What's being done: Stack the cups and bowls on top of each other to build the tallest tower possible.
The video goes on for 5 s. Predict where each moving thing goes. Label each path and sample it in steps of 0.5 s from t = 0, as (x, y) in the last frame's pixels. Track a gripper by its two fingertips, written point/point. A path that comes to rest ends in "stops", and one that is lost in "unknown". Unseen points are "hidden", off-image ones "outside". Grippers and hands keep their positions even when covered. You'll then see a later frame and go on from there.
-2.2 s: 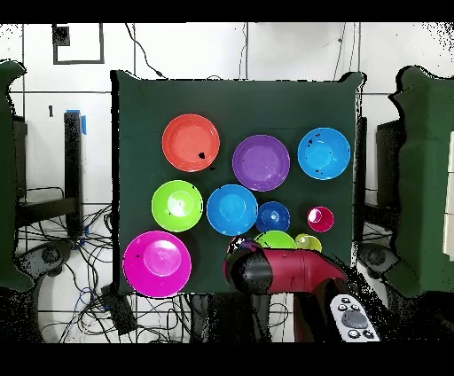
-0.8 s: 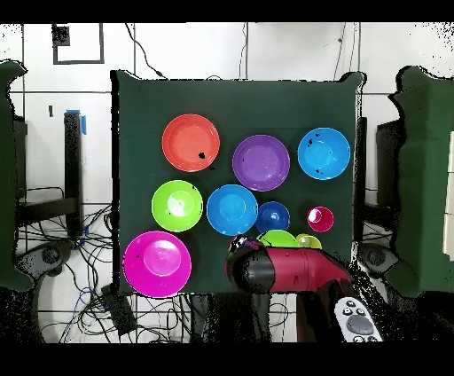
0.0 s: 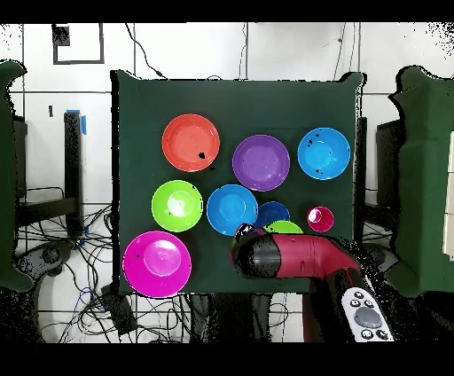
lime green bowl: (283, 248) (285, 242) (283, 237) (280, 233) (277, 231) (275, 231) (275, 231) (276, 231) (278, 231) (280, 232) (283, 233)
gripper: (258, 236)/(258, 236) (261, 229)/(261, 229) (259, 225)/(259, 225) (255, 220)/(255, 220) (251, 219)/(251, 219) (251, 219)/(251, 219) (251, 219)/(251, 219) (251, 219)/(251, 219) (253, 220)/(253, 220) (255, 220)/(255, 220) (259, 221)/(259, 221)

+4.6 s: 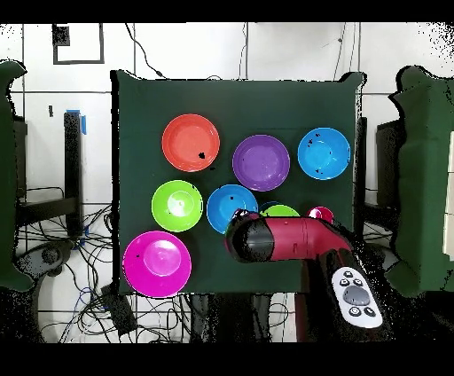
gripper: (255, 220)/(255, 220) (260, 222)/(260, 222) (259, 223)/(259, 223) (259, 224)/(259, 224) (259, 224)/(259, 224) (260, 221)/(260, 221) (262, 217)/(262, 217) (263, 214)/(263, 214) (262, 213)/(262, 213) (258, 213)/(258, 213) (255, 213)/(255, 213)

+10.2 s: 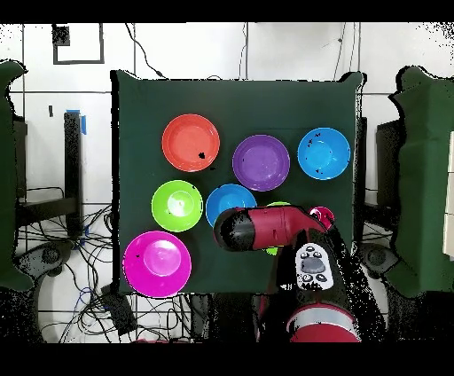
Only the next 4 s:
lime green bowl: (279, 228) (280, 229) (283, 229) (282, 226) (297, 228) (305, 245) (309, 252) stops
yellow cup: hidden hidden hidden hidden hidden (340, 272) (342, 270) (346, 258) (348, 250)
dark pink cup: (320, 219) (320, 219) (320, 219) (320, 219) (328, 218) stops
gripper: (257, 219)/(257, 219) (258, 219)/(258, 219) (261, 219)/(262, 219) (258, 216)/(270, 222) (272, 222)/(285, 229) (297, 247)/(308, 258) (310, 275)/(320, 288) (330, 306)/(339, 322) (363, 340)/(379, 355)

